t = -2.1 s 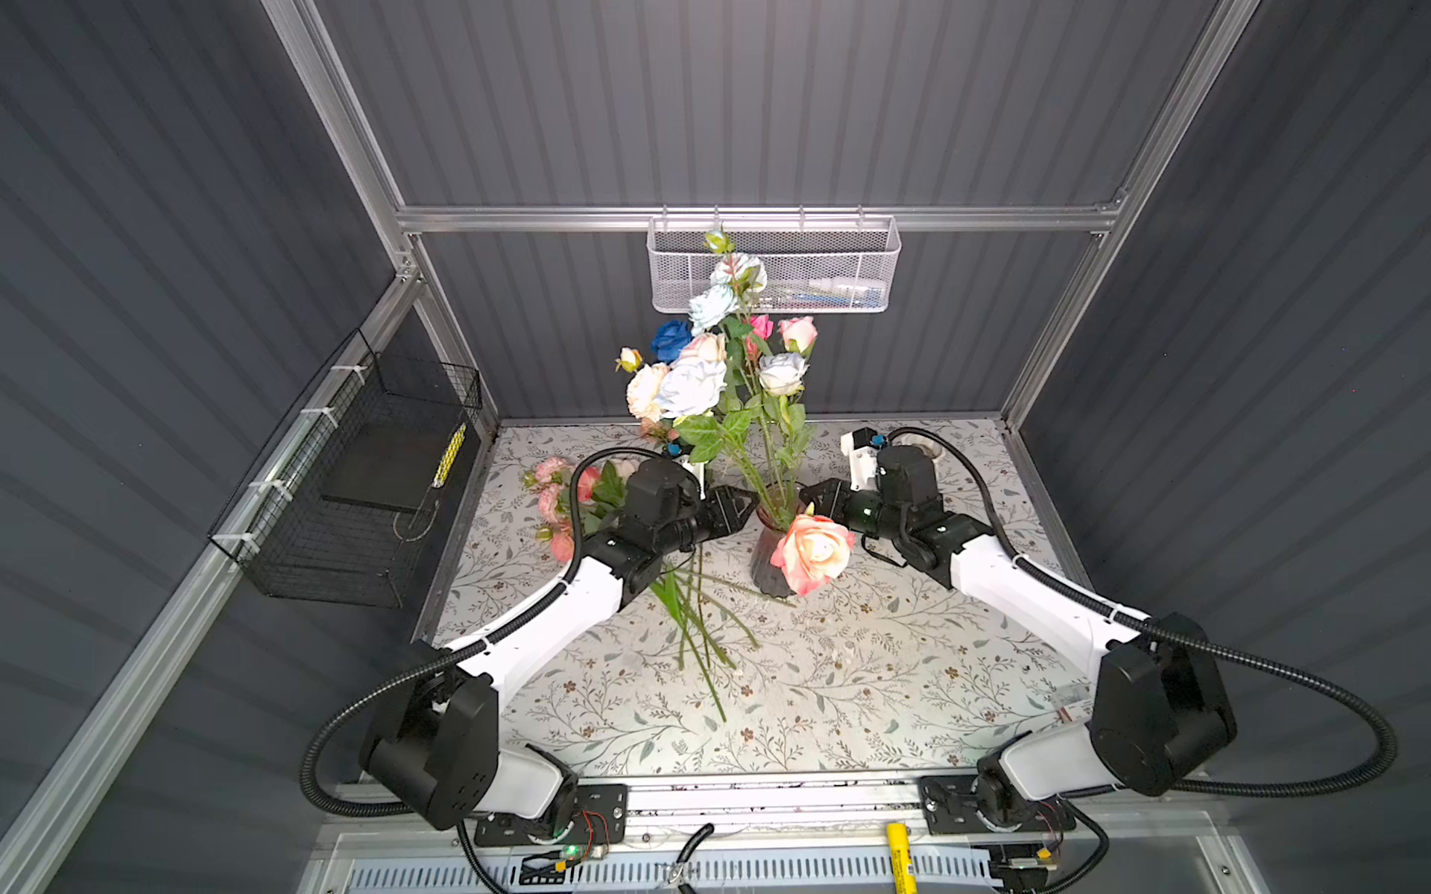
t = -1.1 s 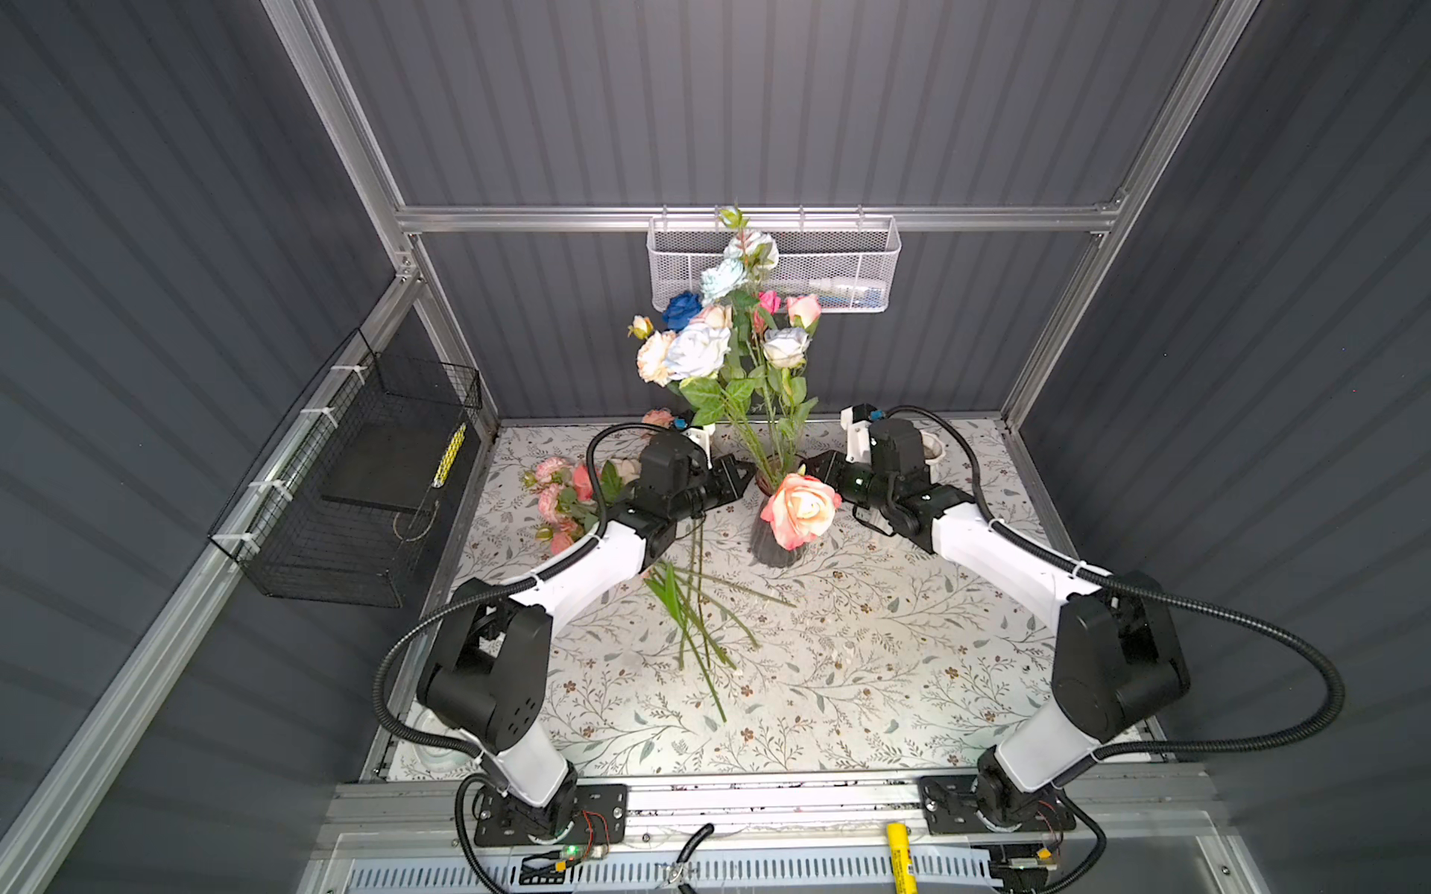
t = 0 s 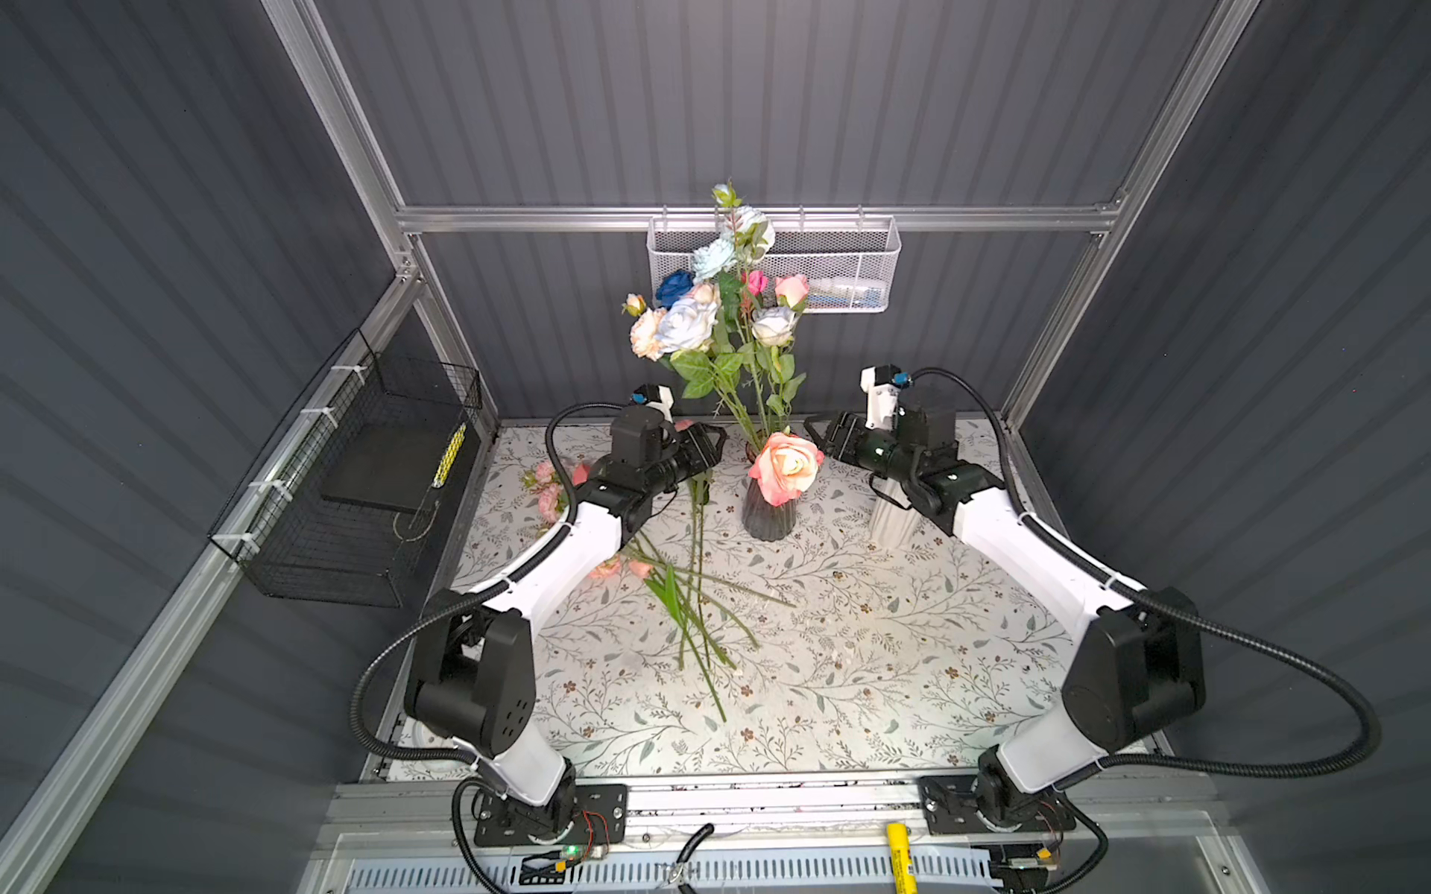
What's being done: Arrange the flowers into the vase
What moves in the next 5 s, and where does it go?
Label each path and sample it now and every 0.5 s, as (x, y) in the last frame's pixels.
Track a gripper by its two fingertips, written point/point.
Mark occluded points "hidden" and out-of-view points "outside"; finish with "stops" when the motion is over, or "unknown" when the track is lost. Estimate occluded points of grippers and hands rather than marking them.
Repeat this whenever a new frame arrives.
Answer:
large orange-pink rose: (785, 467) (785, 467) (765, 432) (695, 383) (691, 431) stops
white ribbed vase: (903, 496) (903, 496) (903, 496) (903, 496) (903, 496) (903, 496) (903, 496) (898, 501) (869, 524) (821, 552) (778, 563)
robot's left gripper: (703, 444)/(726, 432) (695, 486)/(716, 476) (709, 512)/(729, 504) (712, 513)/(732, 505) (710, 512)/(732, 504) (684, 509)/(716, 497) (634, 531)/(683, 515) (628, 538)/(679, 523) (626, 542)/(678, 529) (617, 544)/(671, 532) (614, 545)/(668, 533)
robot's right gripper: (806, 422)/(828, 429) (818, 476)/(830, 476) (741, 451)/(747, 449) (713, 425)/(721, 424) (741, 468)/(758, 462) (861, 460)/(895, 461) (893, 440)/(943, 451) (894, 445)/(929, 448) (842, 483)/(877, 477) (796, 513)/(830, 499) (757, 524)/(788, 508)

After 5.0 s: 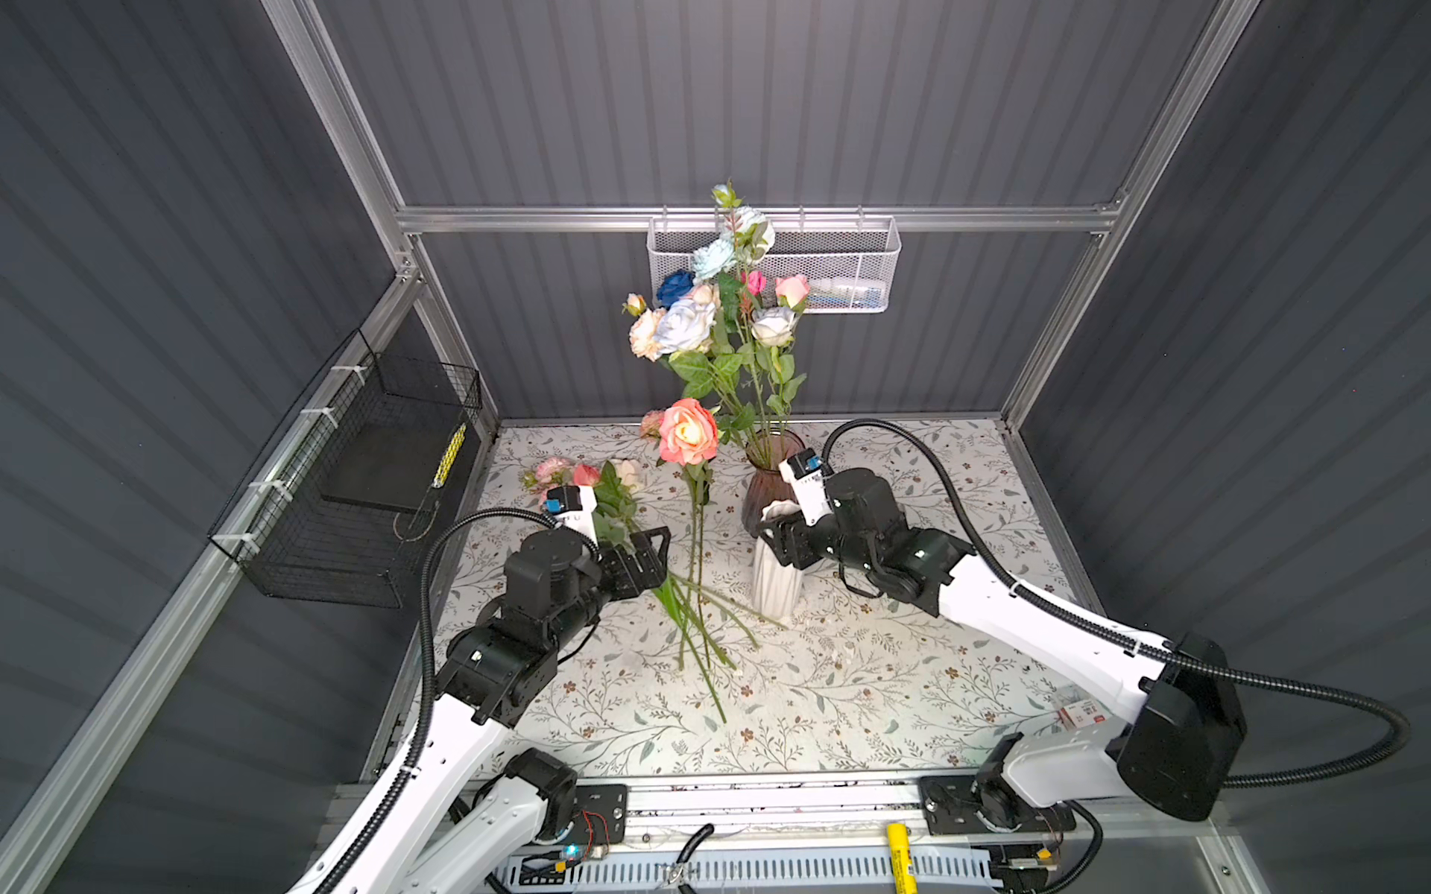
white ribbed vase: (778, 563) (765, 597) (780, 588) stops
pink tulip: (677, 621) (669, 633) (669, 633) (669, 633) (669, 633) (669, 633) (653, 624) stops
robot's left gripper: (614, 545)/(668, 533) (610, 547)/(665, 535) (607, 552)/(663, 539) (603, 566)/(639, 550) (624, 577)/(640, 562) (614, 580)/(628, 567) (613, 558)/(616, 556) (580, 540)/(612, 508) (625, 569)/(650, 551) (654, 590)/(669, 579) (607, 567)/(617, 553)
robot's right gripper: (757, 524)/(788, 508) (742, 557)/(771, 536) (745, 543)/(788, 516) (791, 514)/(835, 489) (816, 524)/(856, 504) (824, 521)/(864, 501) (825, 521)/(864, 501) (820, 525)/(858, 504) (814, 525)/(852, 506) (817, 526)/(855, 508) (832, 528)/(869, 509)

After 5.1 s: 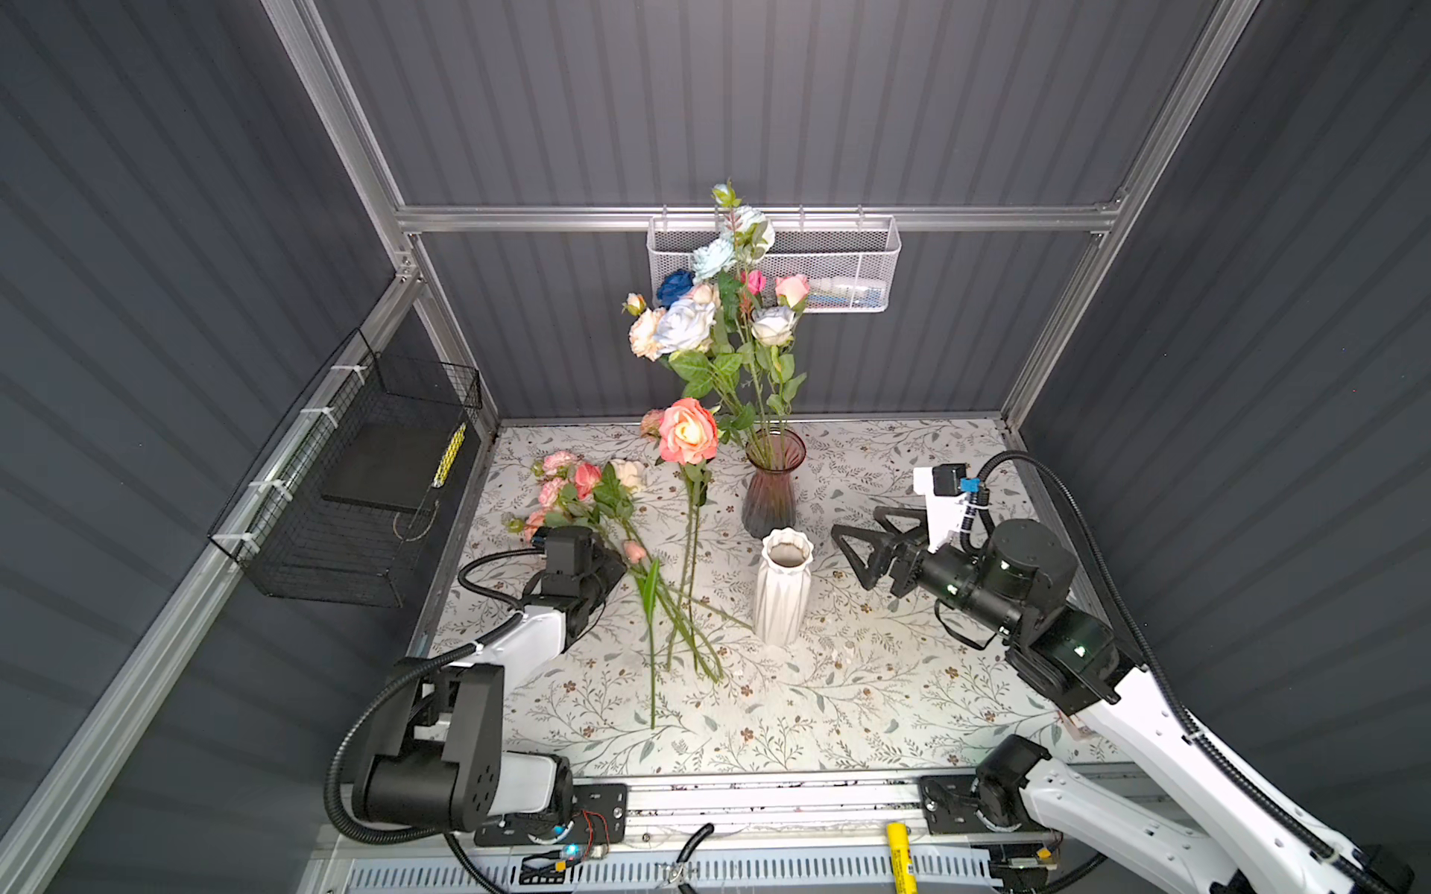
peach peony stem with yellow bud: (597, 563) (595, 556) (581, 514) (547, 462) (541, 422) (602, 412) (650, 412) (712, 437) (775, 462) stops
robot's left gripper: (608, 569)/(619, 554) (613, 567)/(617, 560) (603, 528)/(605, 527) (572, 477)/(573, 475) (575, 462)/(577, 461) (624, 475)/(625, 476) (591, 463)/(628, 479) (557, 509)/(604, 501) (572, 527)/(618, 509) (585, 536)/(626, 516) (613, 561)/(628, 549)
robot's right gripper: (835, 529)/(872, 510) (839, 527)/(876, 509) (839, 526)/(876, 509) (840, 531)/(873, 506) (735, 574)/(748, 525) (628, 574)/(636, 536) (697, 555)/(698, 553) (802, 445)/(803, 444) (771, 502)/(786, 489) (806, 521)/(837, 488) (862, 538)/(893, 502)

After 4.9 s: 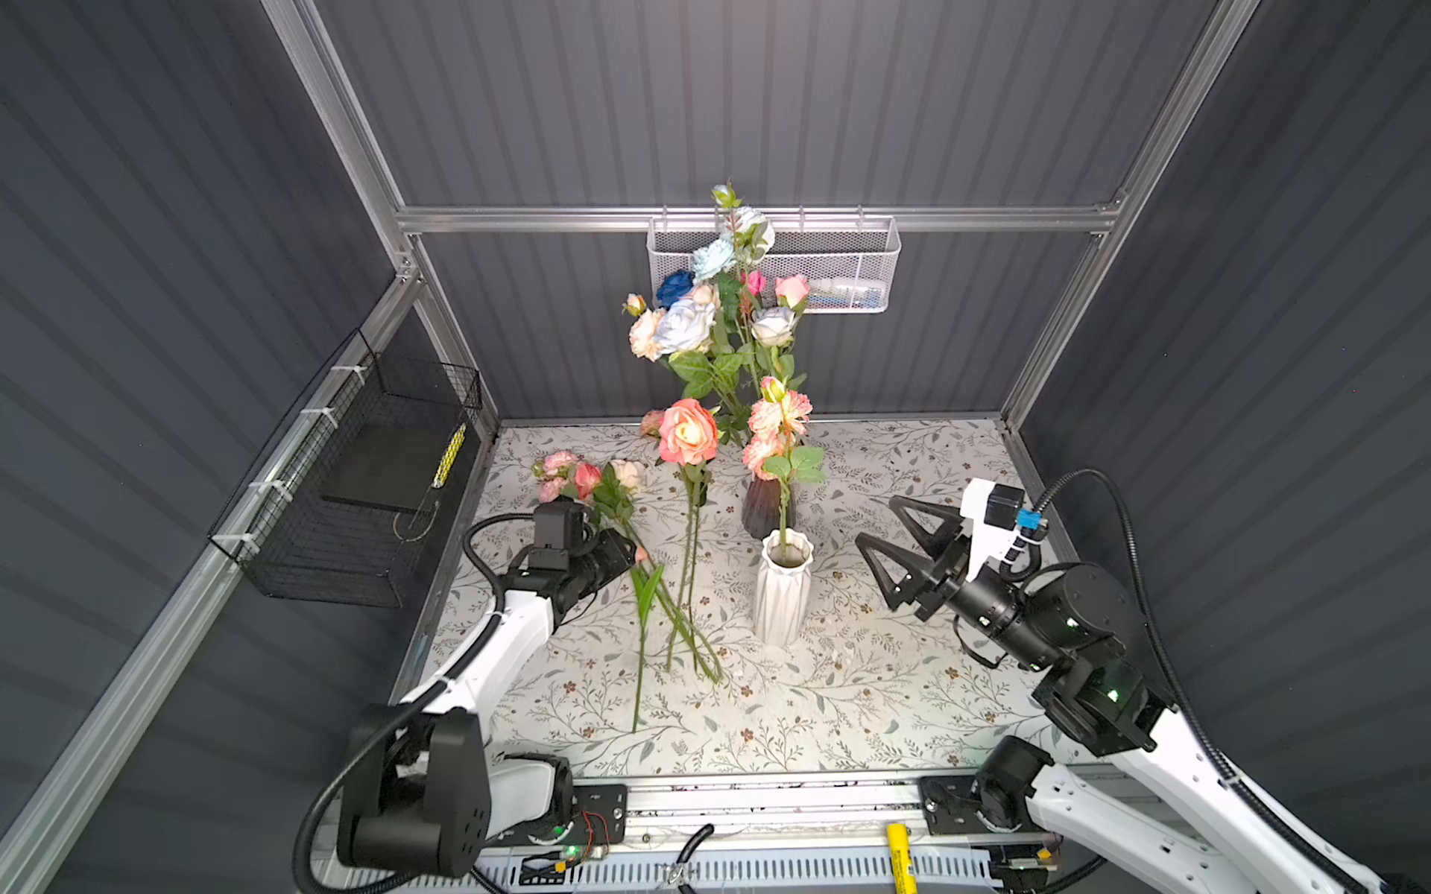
pale pink peony stem: (606, 530) (606, 530) (605, 527) (587, 493) (563, 422) (531, 357) (495, 312) (536, 316) (627, 327) (817, 287) (902, 262)
pink tulip: (642, 617) (642, 617) (640, 614) (628, 595) (620, 612) (628, 673) stops
robot's left gripper: (614, 558)/(633, 544) (605, 551)/(616, 539) (613, 538)/(615, 536) (604, 508)/(606, 506) (591, 440)/(594, 438) (575, 414)/(578, 413) (533, 410)/(537, 410) (605, 451)/(607, 453) (603, 451)/(628, 479) (560, 470)/(604, 491) (563, 495)/(612, 501)
robot's right gripper: (859, 536)/(889, 500) (875, 546)/(904, 510) (880, 547)/(911, 512) (883, 548)/(914, 512) (881, 547)/(912, 512) (876, 546)/(907, 511) (852, 545)/(867, 496) (635, 583)/(647, 520) (625, 556)/(625, 555) (795, 511)/(796, 509) (806, 440)/(807, 439)

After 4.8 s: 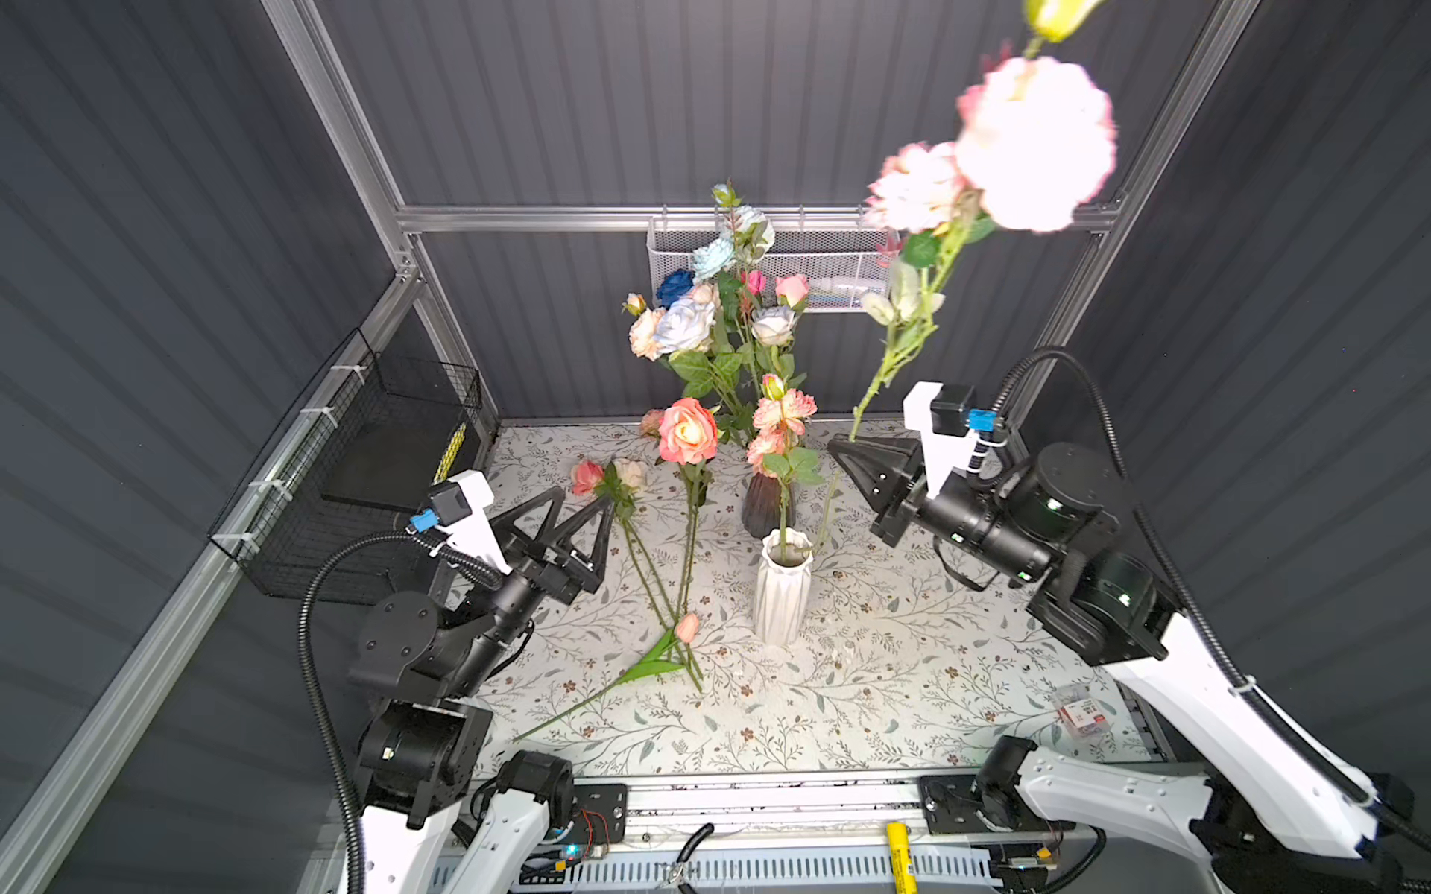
pale pink peony stem: (952, 232) (827, 306) (797, 366) (774, 414) stops
coral pink long-stem rose: (630, 554) (630, 554) (630, 554) (630, 554) (630, 554) (632, 552) (614, 492) (555, 413) (503, 353) (604, 398) (711, 394)
robot's left gripper: (565, 489)/(612, 497) (572, 508)/(620, 510) (579, 515)/(628, 511) (619, 547)/(647, 534) (636, 556)/(648, 548) (645, 550)/(650, 547) (639, 508)/(641, 507) (575, 421)/(577, 420) (572, 433)/(575, 433) (640, 493)/(641, 494) (645, 506)/(646, 508)
robot's right gripper: (832, 443)/(833, 442) (784, 468)/(789, 462) (791, 514)/(827, 474) (833, 534)/(866, 492) (861, 545)/(894, 503) (867, 544)/(903, 504) (870, 544)/(906, 503) (880, 545)/(915, 503) (837, 560)/(850, 504) (685, 609)/(691, 560) (621, 595)/(622, 574)

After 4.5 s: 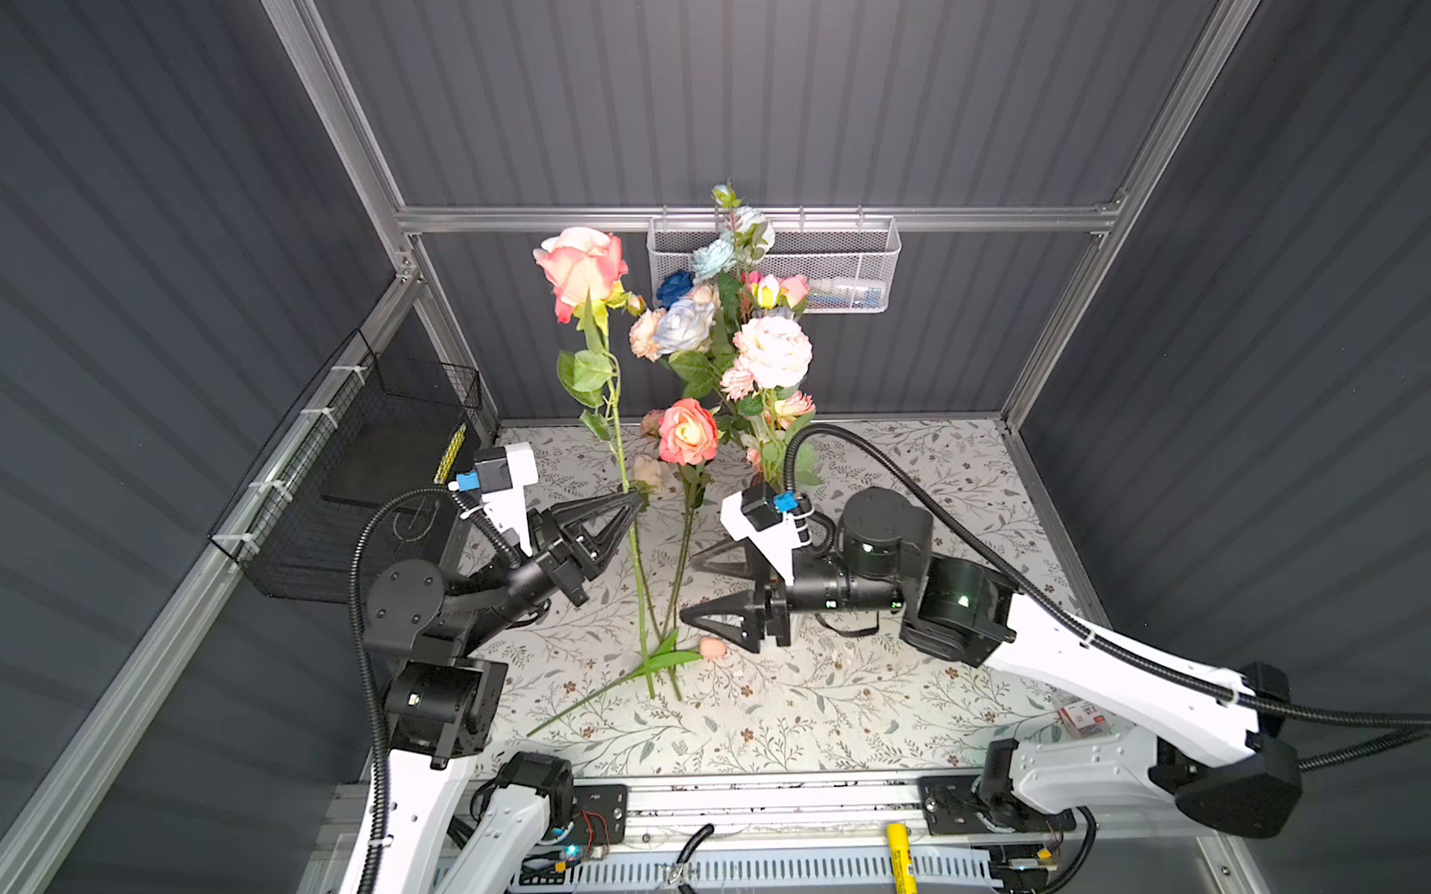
coral pink long-stem rose: (604, 398) (711, 394) (819, 389) (893, 371) (919, 333) (856, 395) (818, 445) stops
robot's left gripper: (639, 493)/(641, 494) (645, 506)/(646, 508) (617, 483)/(644, 516) (598, 496)/(638, 507) (595, 503)/(637, 510) (603, 509)/(645, 512) (603, 515)/(646, 509) (630, 561)/(654, 548) (623, 519)/(643, 513) (634, 520)/(639, 519) (626, 503)/(629, 502)
robot's right gripper: (685, 609)/(692, 560) (621, 595)/(622, 574) (684, 594)/(684, 591) (842, 520)/(843, 518) (822, 460)/(824, 459) (794, 496)/(815, 479) (821, 520)/(855, 488) (841, 541)/(877, 506) (857, 548)/(892, 511) (870, 549)/(906, 513) (875, 548)/(911, 514)

